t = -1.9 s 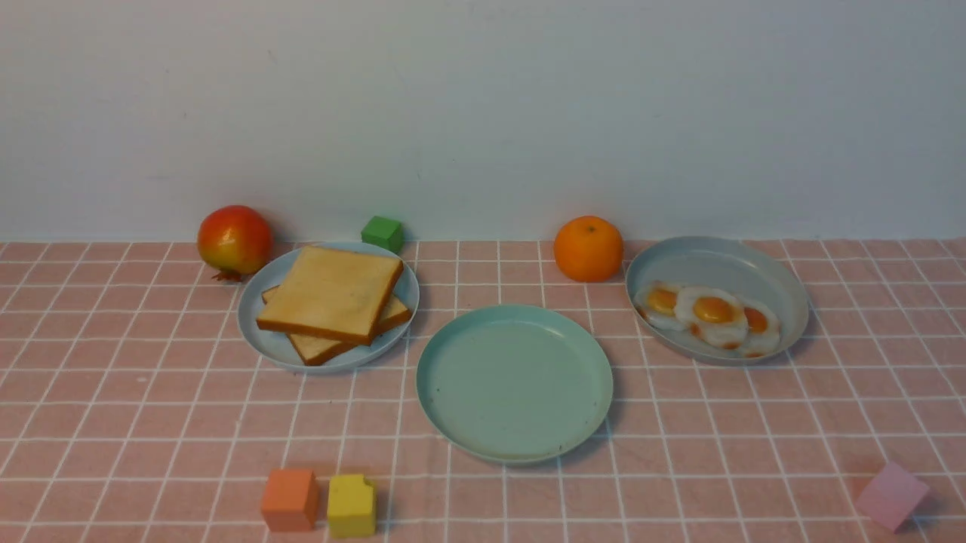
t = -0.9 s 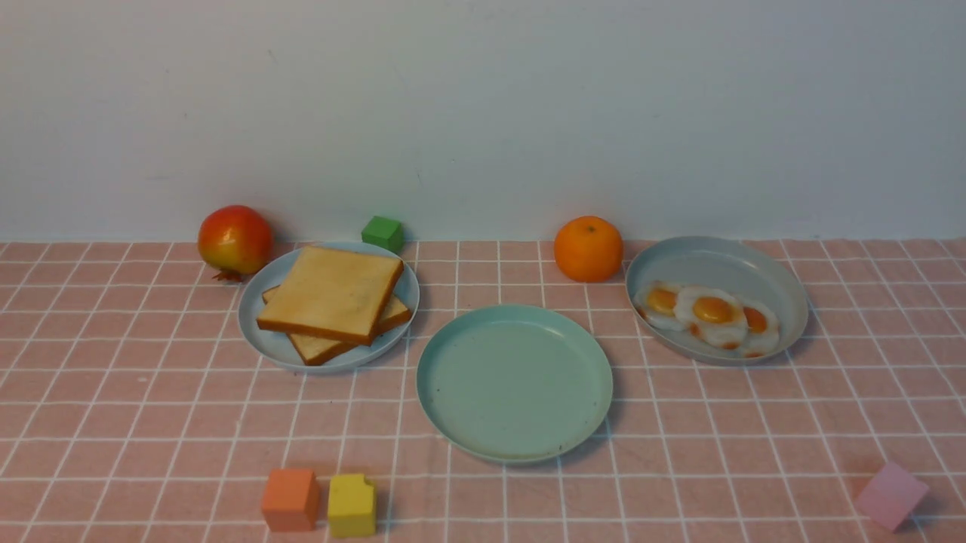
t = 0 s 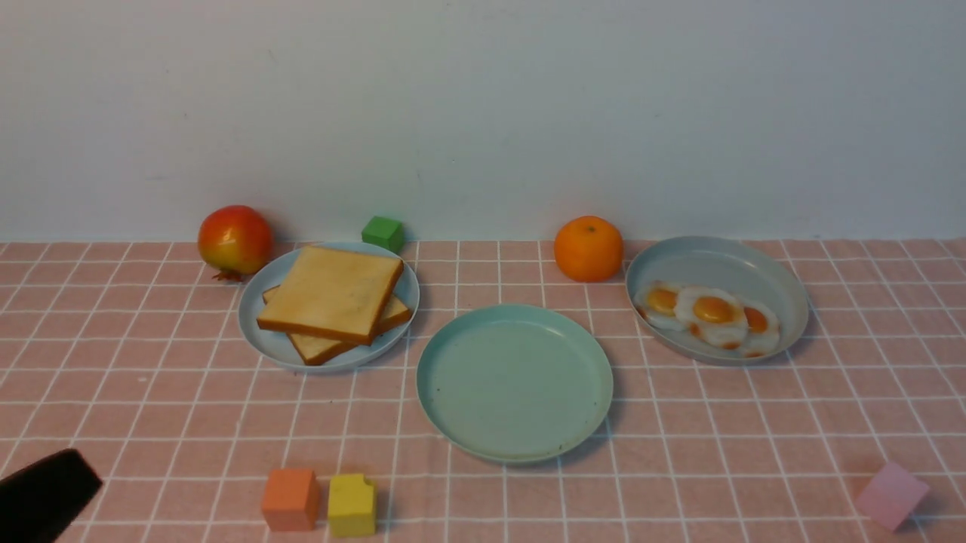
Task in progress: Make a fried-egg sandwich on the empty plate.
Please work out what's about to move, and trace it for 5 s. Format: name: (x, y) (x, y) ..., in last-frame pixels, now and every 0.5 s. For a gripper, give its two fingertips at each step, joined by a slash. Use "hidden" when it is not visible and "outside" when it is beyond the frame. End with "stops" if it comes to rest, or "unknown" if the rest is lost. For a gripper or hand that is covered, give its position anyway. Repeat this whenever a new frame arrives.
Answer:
toast slice: (331, 293) (331, 293) (331, 293) (331, 293) (329, 293) (324, 294) (324, 293) (412, 323) (481, 353) (500, 369) (518, 385)
robot's left gripper: (55, 470)/(56, 469) (284, 375)/(286, 375) (340, 388)/(342, 388) (379, 298)/(380, 298) (353, 275)/(386, 282) (345, 286)/(384, 298) (370, 295)/(391, 299) (450, 235)/(452, 236) (573, 363)/(574, 364) (553, 362)/(579, 380) (573, 261)/(575, 261)

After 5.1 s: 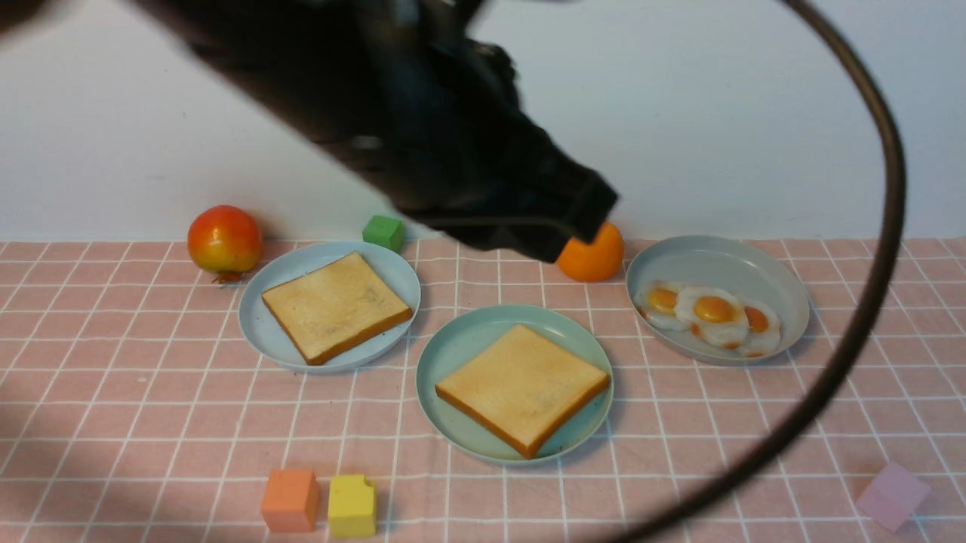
fried egg: (711, 315) (711, 315) (711, 315) (715, 312) (720, 308) (738, 260) (627, 317) (536, 379) (531, 380) stops
robot's left gripper: (568, 238)/(570, 238) (284, 507)/(285, 508) (199, 497)/(200, 499) (198, 505)/(199, 507) (198, 508)/(199, 510) (195, 507)/(196, 508) (106, 454)/(108, 455) (105, 455)/(107, 456) (111, 466)/(113, 467) (147, 481)/(149, 481) (298, 374)/(300, 374)
robot's right gripper: outside (788, 331)/(799, 323) (698, 324)/(734, 295) (694, 340)/(727, 299) (704, 328)/(725, 303) (740, 268)/(748, 259) (596, 301)/(604, 288) (520, 378)/(525, 365) (517, 385)/(525, 367) (505, 360)/(539, 295) (780, 313)/(780, 312)

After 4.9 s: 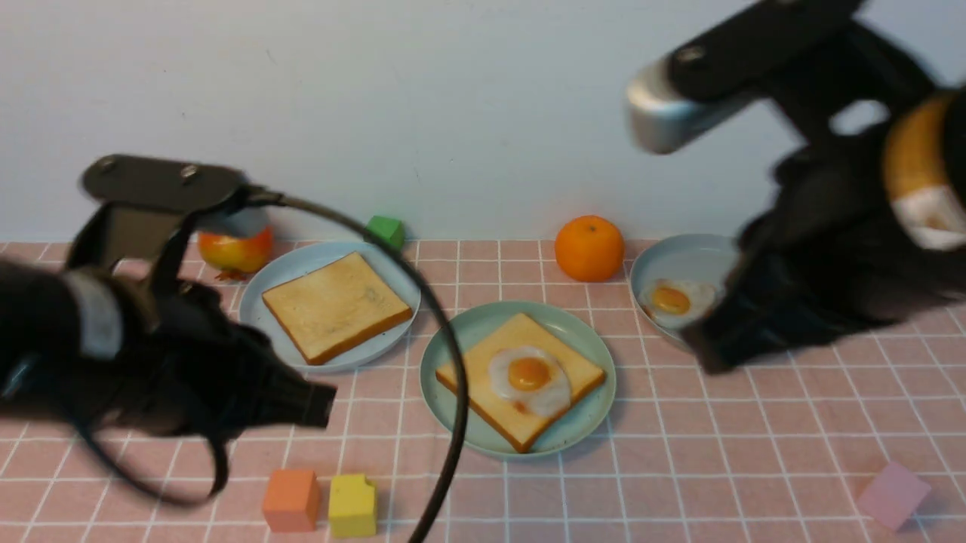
toast slice: (337, 308) (337, 308) (337, 308) (339, 307) (374, 313) (456, 330) (507, 344) (509, 354) (509, 362) stops
robot's left gripper: (288, 385)/(290, 386) (343, 333)/(344, 333) (333, 312)/(368, 328) (330, 319)/(363, 343) (354, 329)/(364, 340) (391, 232)/(398, 236) (535, 371)/(541, 376) (533, 377)/(542, 387) (527, 341)/(560, 368) (345, 262)/(347, 262) (120, 530)/(121, 531)
robot's right gripper: (725, 293)/(738, 283) outside outside outside outside outside outside outside stops

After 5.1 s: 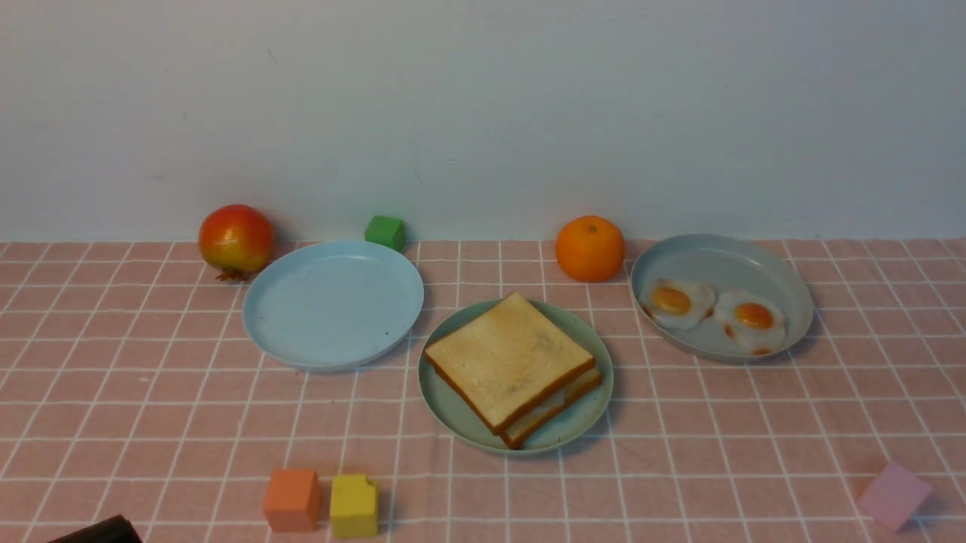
robot's left gripper: (119, 541)/(120, 541) outside outside outside outside outside outside outside stops

